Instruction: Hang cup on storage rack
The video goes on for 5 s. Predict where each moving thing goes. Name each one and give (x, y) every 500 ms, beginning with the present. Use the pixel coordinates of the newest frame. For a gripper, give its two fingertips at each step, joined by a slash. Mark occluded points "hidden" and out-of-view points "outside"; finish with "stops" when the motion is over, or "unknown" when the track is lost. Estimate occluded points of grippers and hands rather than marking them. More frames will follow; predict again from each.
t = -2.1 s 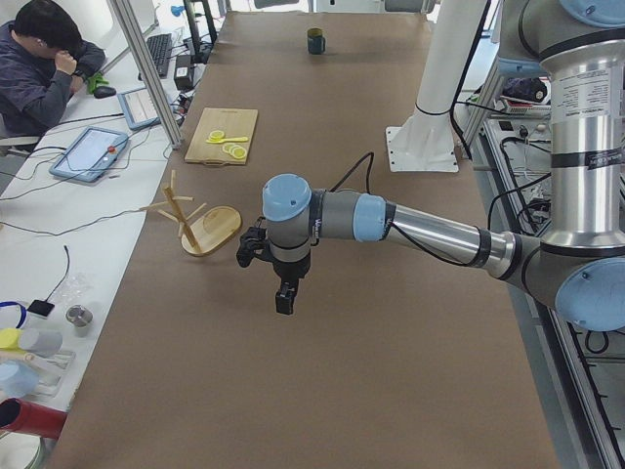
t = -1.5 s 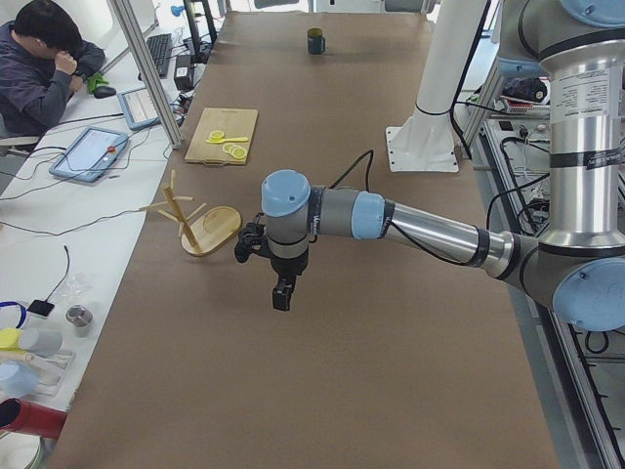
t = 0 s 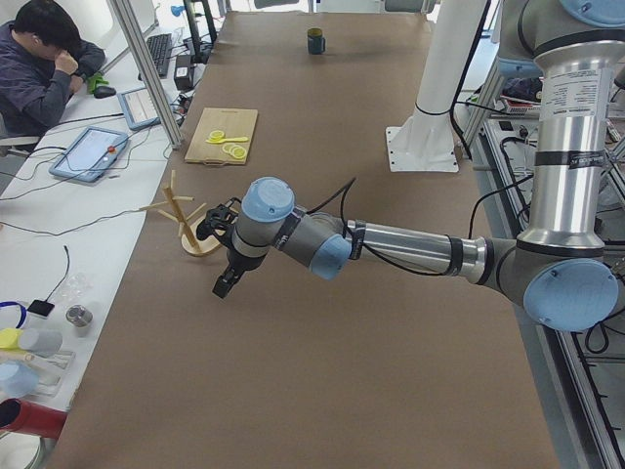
dark teal mug: (315, 41) (315, 41) (315, 41) (315, 41) (315, 41) (314, 40) (312, 42) (304, 51) (297, 61) (290, 73) (291, 102)
robot's left gripper: (223, 292)/(245, 265) (226, 285)/(249, 259) (227, 283)/(250, 257) (228, 284)/(251, 258) (232, 287)/(255, 262) (234, 288)/(257, 262) (238, 289)/(260, 263) stops
robot's right gripper: (318, 6)/outside (312, 19)/(311, 11) (312, 29)/(312, 21) (315, 34)/(314, 28) (318, 35)/(317, 30) (318, 33)/(318, 32) (312, 32)/(312, 31) (305, 33)/(305, 33) (300, 49)/(300, 49) (298, 71)/(299, 71) (306, 96)/(307, 96)

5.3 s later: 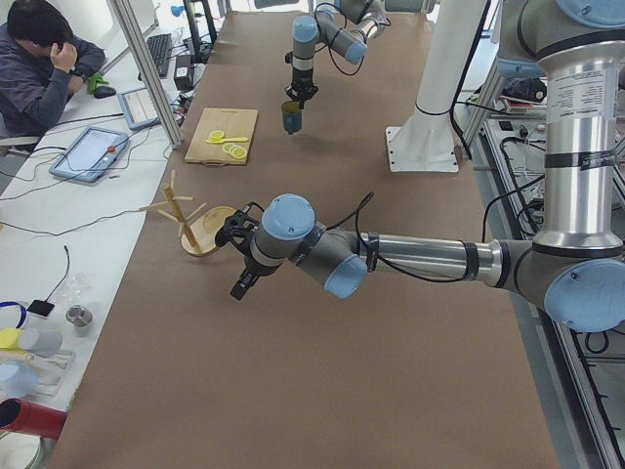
dark teal mug: (292, 117) (294, 127) (295, 138) (297, 141) (299, 143) (299, 143) hidden hidden hidden hidden hidden
robot's left gripper: (239, 291)/(260, 264) (240, 291)/(261, 264) (240, 291)/(261, 264) (240, 291)/(261, 263) (240, 290)/(261, 263) (242, 262)/(264, 238) (258, 215)/(281, 197) (267, 188)/(289, 173) (280, 170)/(300, 157) stops
robot's right gripper: (300, 112)/(301, 112) (301, 131)/(302, 131) (305, 134)/(306, 134) (305, 135)/(307, 135) (291, 120)/(304, 118) (279, 81)/(297, 76) (279, 59)/(291, 49) (286, 37)/(293, 25) (297, 25)/(300, 13) (311, 13)/(311, 3) (321, 8)/outside

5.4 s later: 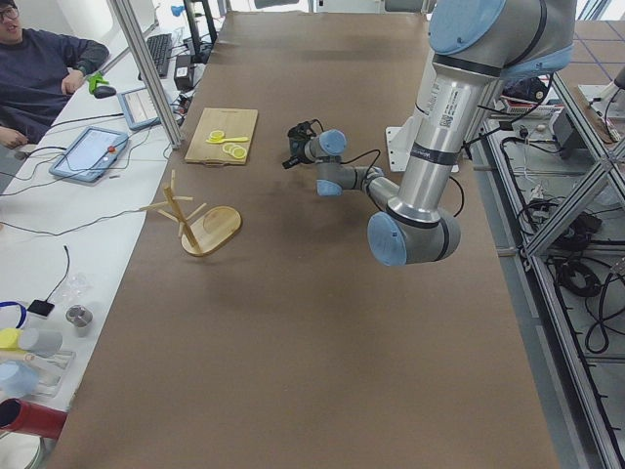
robot's left gripper: (285, 165)/(300, 156) (294, 161)/(309, 153) (296, 158)/(306, 152) (294, 157)/(303, 151) (291, 159)/(300, 154) (291, 158)/(298, 153) stops

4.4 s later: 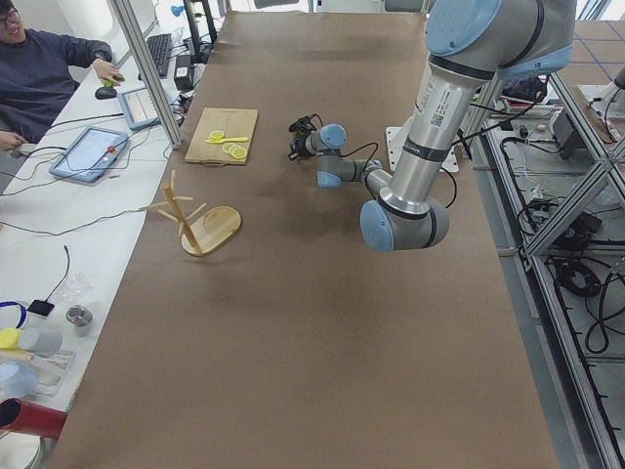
dark teal mug: (299, 143) (296, 141) (288, 135) (279, 128) (270, 122) (247, 117) (222, 122) (195, 140) (182, 156) (178, 165) (178, 173)
robot's left gripper: (292, 155)/(294, 153) (290, 153)/(291, 153) (284, 153)/(284, 152) (281, 147)/(281, 146) (281, 138)/(281, 137) (260, 126)/(259, 125) (236, 130)/(235, 130) (213, 147)/(212, 146) (199, 161)/(198, 160) (196, 171)/(195, 170) (196, 182)/(195, 181)

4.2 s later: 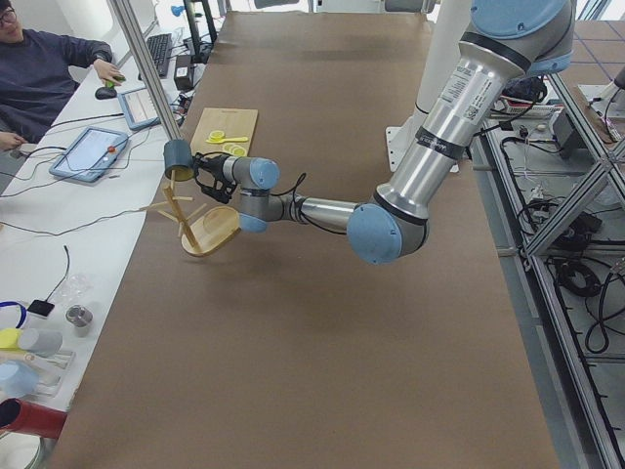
dark teal mug: (179, 160) (178, 168) (178, 175) (177, 181) stops
robot's left gripper: (197, 164)/(196, 164) (196, 176)/(196, 175) (196, 183)/(195, 182) (197, 185)/(195, 184) (207, 190)/(192, 181) (218, 195)/(198, 181) (233, 197)/(215, 181) (256, 180)/(242, 159) (266, 179)/(269, 151) (244, 189)/(261, 163) (227, 208)/(246, 185)

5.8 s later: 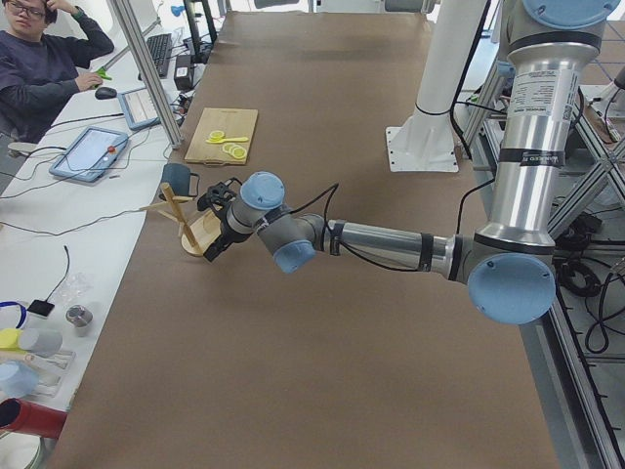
robot's left gripper: (211, 257)/(233, 237) (206, 276)/(229, 255) (215, 313)/(237, 290) (250, 326)/(265, 297) (265, 343)/(282, 312) (268, 349)/(286, 317) (272, 335)/(291, 305) (278, 340)/(297, 308) (281, 343)/(299, 311) stops

